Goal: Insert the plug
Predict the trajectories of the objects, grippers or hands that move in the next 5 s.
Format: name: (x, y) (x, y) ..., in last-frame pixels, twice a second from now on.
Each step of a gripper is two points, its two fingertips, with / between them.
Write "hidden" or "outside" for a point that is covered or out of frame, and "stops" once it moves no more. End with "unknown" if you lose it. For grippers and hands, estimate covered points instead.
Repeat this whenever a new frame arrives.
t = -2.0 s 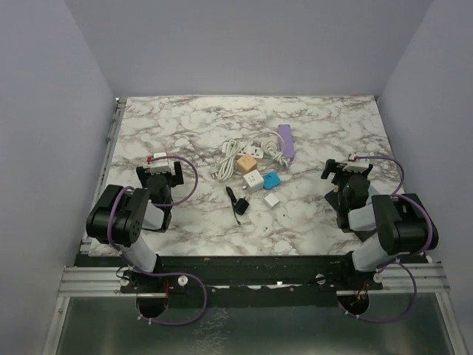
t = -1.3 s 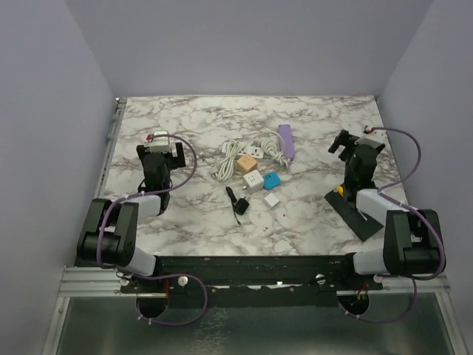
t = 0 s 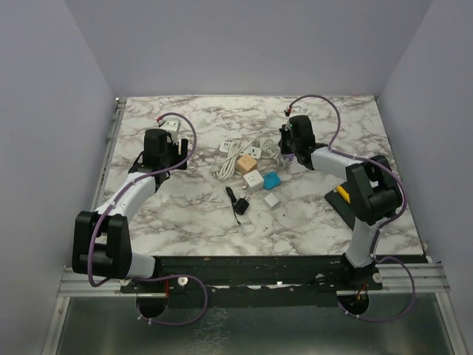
purple power strip: (287, 143) (290, 153) (291, 167) (296, 178) (297, 180) (297, 179) (297, 177) (287, 169) (270, 157) (264, 152) (265, 155)
white power strip: (241, 149) (245, 149) (249, 152) (252, 159) (253, 160) (253, 159) (253, 158) (242, 150) (224, 140) (217, 135) (217, 136)
bundled white cord: (229, 160) (232, 158) (234, 158) (232, 160) (232, 160) hidden hidden hidden (231, 64) (231, 64) (227, 64)
robot's left gripper: (164, 155)/(184, 158) (169, 157)/(188, 160) (179, 152)/(201, 158) (216, 149)/(235, 161) (218, 152)/(233, 165) (220, 154)/(236, 171) (219, 165)/(224, 171) (211, 122)/(218, 126) (208, 83)/(218, 88) (208, 85)/(217, 89) (205, 88)/(214, 92)
robot's right gripper: (282, 143)/(282, 143) (278, 131)/(278, 131) (276, 138)/(276, 138) (284, 156)/(285, 156) (285, 158)/(285, 158) (284, 159)/(284, 159) (283, 157)/(284, 156) (272, 147)/(285, 142) (274, 162)/(293, 156) (260, 156)/(280, 145) (252, 158)/(267, 143)

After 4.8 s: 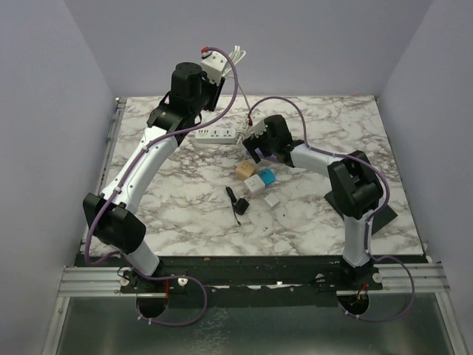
purple power strip: (264, 153) (266, 157) (267, 146) (255, 138) (236, 137) (237, 157) (256, 177) (275, 187) (285, 175) (283, 156) (275, 147)
white power strip: (217, 135) (218, 136) (220, 137) (209, 138) (202, 137) (202, 136) (198, 143) (194, 151) stops
bundled white cord: (230, 65) (222, 63) (217, 59) (221, 60) (226, 62) (208, 69) hidden hidden hidden (237, 133) (237, 133)
robot's left gripper: (205, 87)/(215, 91) (201, 88)/(211, 92) (195, 85)/(205, 88) (200, 86)/(210, 89) (207, 89)/(217, 92) (199, 86)/(209, 89) (153, 119)/(164, 123) (182, 147)/(190, 152) (211, 114)/(234, 127) (236, 136)/(256, 149) (254, 161)/(265, 170)
robot's right gripper: (252, 153)/(269, 138) (258, 155)/(264, 149) (257, 147)/(264, 138) (244, 151)/(251, 143) (229, 132)/(239, 124) (218, 163)/(227, 153) (248, 179)/(258, 171) (268, 180)/(279, 175) (280, 171)/(291, 171) (279, 147)/(287, 151) (273, 137)/(279, 139)

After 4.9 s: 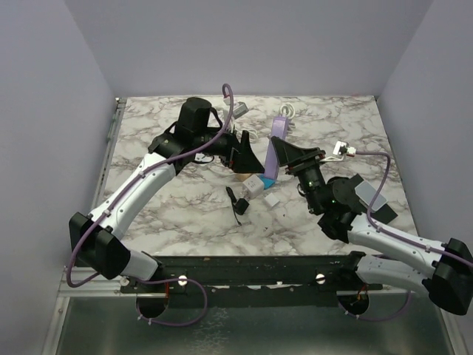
purple power strip: (276, 148) (270, 145) (264, 143) (258, 143) (252, 149) (281, 187) (286, 214) (272, 226) stops
robot's left gripper: (253, 161)/(265, 170) (256, 159)/(263, 171) (257, 155)/(266, 163) (260, 156)/(265, 159) (244, 160)/(252, 167) (266, 188)/(271, 200) (271, 212)/(273, 225) (248, 225)/(250, 238) (262, 220)/(266, 235) (263, 202)/(268, 229) (208, 149)/(211, 175)
robot's right gripper: (274, 137)/(279, 139) (267, 135)/(270, 136) (264, 132)/(264, 132) (258, 132)/(258, 132) (278, 139)/(293, 139) (311, 143)/(336, 151) (334, 151)/(359, 165) (310, 171)/(333, 182) (319, 174)/(341, 186) (309, 161)/(333, 172) (303, 159)/(329, 168)

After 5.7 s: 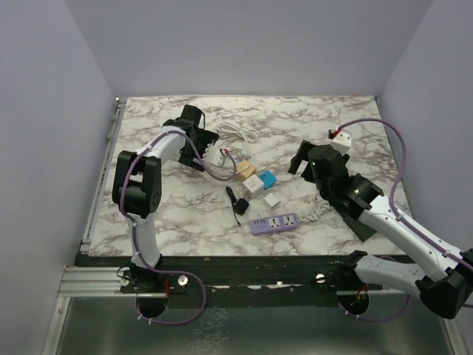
white power strip: hidden hidden (176, 164) hidden hidden hidden (179, 222) (179, 223) (179, 223) hidden hidden
white cube plug adapter: (253, 186) (253, 186) (253, 186) (253, 186) (253, 186) (253, 186) (253, 186) (253, 186) (254, 186) (265, 192) (270, 231)
robot's left gripper: (203, 141)/(193, 162) (201, 146)/(195, 157) (180, 158)/(180, 169) (152, 186)/(156, 197) (174, 203)/(174, 216) (191, 212)/(190, 226) (196, 198)/(200, 223) (203, 183)/(210, 209) (192, 202)/(195, 228) (184, 212)/(184, 235) (189, 212)/(189, 222)
robot's right gripper: (294, 159)/(320, 167) (296, 158)/(322, 166) (289, 163)/(314, 169) (277, 171)/(301, 175) (272, 176)/(296, 178) (265, 184)/(289, 184) (253, 188)/(276, 185) (246, 186)/(266, 181) (250, 187)/(265, 183) (259, 191)/(276, 186) (268, 234)/(284, 228)

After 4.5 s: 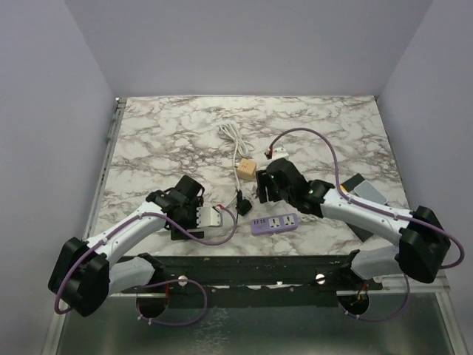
purple power strip: (274, 224) (274, 224) (267, 213) stops
white cube plug adapter: (265, 192) (271, 231) hidden hidden hidden hidden (287, 211) (275, 200) (264, 193) (253, 186) (242, 179)
black power adapter with cable: (243, 206) (243, 206) (254, 200) (259, 198) stops
robot's left gripper: (184, 212)/(184, 235) (189, 212)/(189, 222) (204, 210)/(204, 220) (213, 207)/(215, 230) (211, 202)/(214, 228) (212, 194)/(217, 222) (221, 185)/(227, 213) (233, 175)/(237, 206) (236, 169)/(237, 200) (231, 164)/(234, 195) (229, 161)/(231, 193)
robot's right gripper: (259, 191)/(276, 185) (268, 233)/(284, 228) (287, 240)/(299, 240) (294, 225)/(299, 225) (286, 222)/(310, 223) (286, 217)/(303, 217) (285, 213)/(301, 212) (272, 197)/(287, 194) (260, 185)/(274, 180) (256, 181)/(269, 174) (244, 177)/(255, 168)

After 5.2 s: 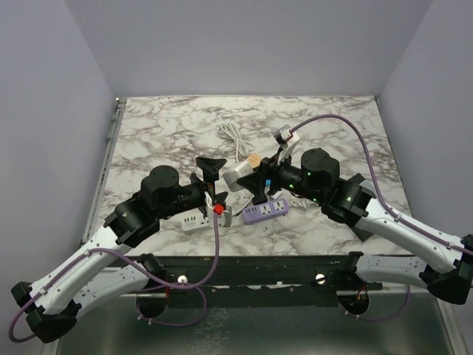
white cube plug adapter: (238, 176) (240, 173) (244, 174) (253, 179) (256, 185) (249, 178) (242, 172) (237, 176) (232, 178) (230, 170) (228, 164)
robot's left gripper: (228, 162)/(229, 193) (232, 164)/(240, 197) (238, 166)/(245, 185) (253, 172)/(257, 194) (258, 179)/(257, 204) (257, 173)/(257, 204) (231, 152)/(242, 186) (229, 154)/(233, 184) (231, 166)/(232, 183) (227, 158)/(233, 176) (228, 158)/(236, 176)
robot's right gripper: (240, 178)/(251, 170) (236, 179)/(247, 170) (238, 176)/(250, 168) (259, 179)/(271, 152) (261, 207)/(260, 177) (257, 198)/(257, 178) (242, 178)/(251, 166) (234, 177)/(243, 166) (227, 178)/(237, 169) (224, 178)/(240, 168) (223, 173)/(235, 165)

